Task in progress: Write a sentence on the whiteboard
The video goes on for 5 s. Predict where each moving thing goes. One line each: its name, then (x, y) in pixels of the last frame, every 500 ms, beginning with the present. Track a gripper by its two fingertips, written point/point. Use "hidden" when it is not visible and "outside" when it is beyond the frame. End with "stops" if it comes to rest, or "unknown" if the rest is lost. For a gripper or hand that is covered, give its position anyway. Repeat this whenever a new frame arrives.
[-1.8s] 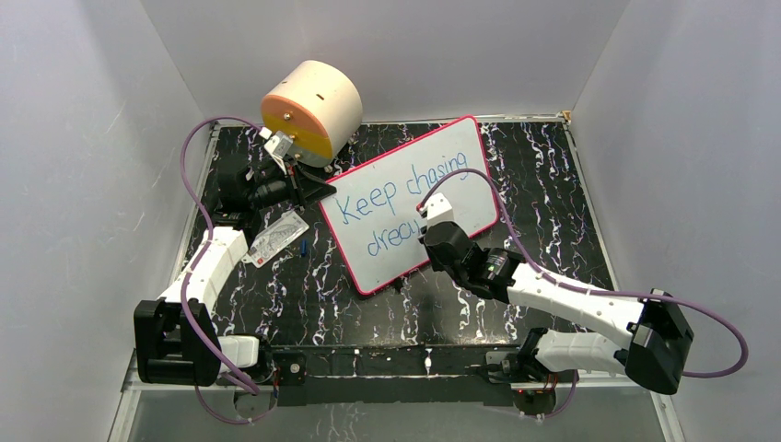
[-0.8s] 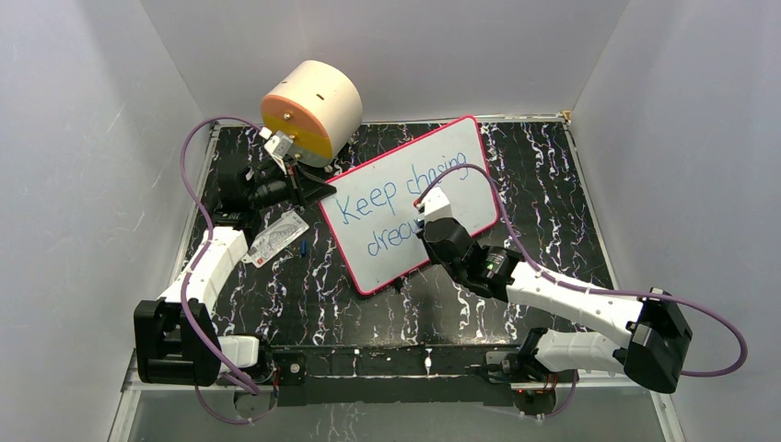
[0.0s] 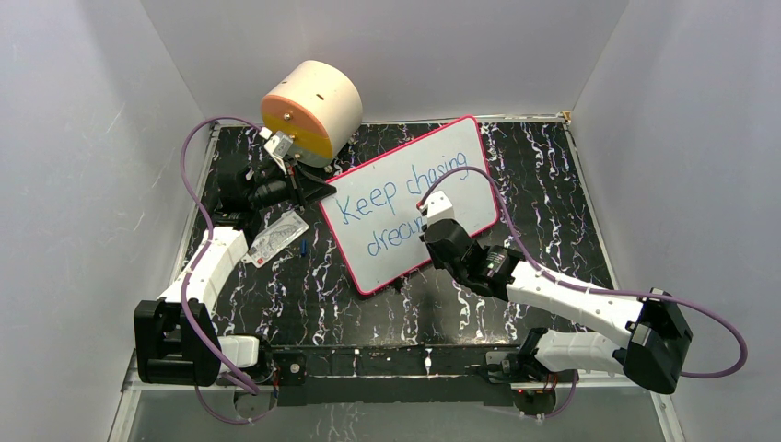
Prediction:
white marker pen: (422, 228) (427, 227) (424, 226) (426, 222) (428, 223) (429, 225) (431, 221) stops
robot's right gripper: (434, 243)/(436, 241) (434, 239)/(437, 238) (430, 236)/(433, 235) (434, 233)/(437, 232) (437, 235)/(440, 234) (439, 240)/(442, 239) (444, 231)/(447, 230) (443, 227)/(446, 226) (442, 227)/(445, 226) stops

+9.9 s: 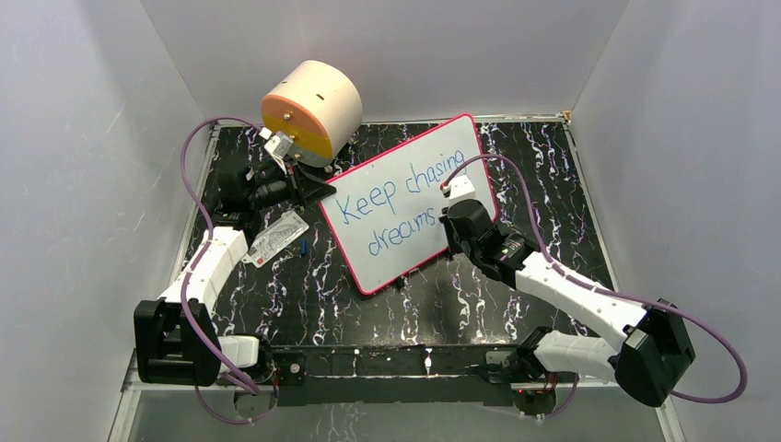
white marker pen: (443, 215) (460, 217) (479, 221) (490, 225) (493, 226) (495, 226) (495, 226) (484, 226) (459, 228) (435, 228) (410, 228)
blue marker cap: (304, 248) (304, 248) (304, 248) (304, 248) (304, 248) (304, 248) (304, 248) (304, 245) (305, 240) (310, 228) (320, 211)
robot's left gripper: (335, 188)/(336, 189) (335, 187)/(336, 189) (320, 176)/(338, 184) (281, 199)/(309, 193) (289, 251)/(308, 241) (297, 243)/(308, 239) (303, 245)/(309, 244) (303, 248)/(306, 247) (301, 243)/(304, 241) (299, 216)/(302, 214) (316, 201)/(318, 200)
robot's right gripper: (451, 229)/(453, 229) (465, 225)/(468, 224) (483, 228)/(485, 227) (492, 230)/(495, 229) (493, 229)/(496, 229) (495, 229)/(498, 229) (495, 229)/(498, 229) (492, 230)/(495, 229) (472, 231)/(474, 230) (435, 233)/(437, 232) (415, 233)/(417, 231)

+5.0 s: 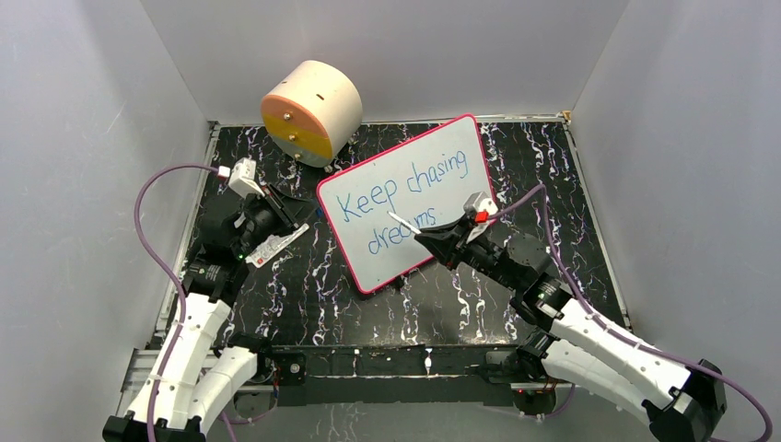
white marker pen: (411, 228) (398, 230) (380, 230) (377, 231) (378, 230) stops
blue marker cap: (318, 211) (333, 203) (348, 206) (350, 206) (353, 207) (356, 208) stops
robot's left gripper: (314, 202)/(316, 201) (330, 195)/(331, 194) (344, 197)/(345, 197) (347, 198)/(348, 197) (349, 198)/(350, 197) (352, 199)/(352, 198) stops
robot's right gripper: (416, 233)/(418, 230) (402, 233)/(404, 231) (387, 236)/(389, 234) stops

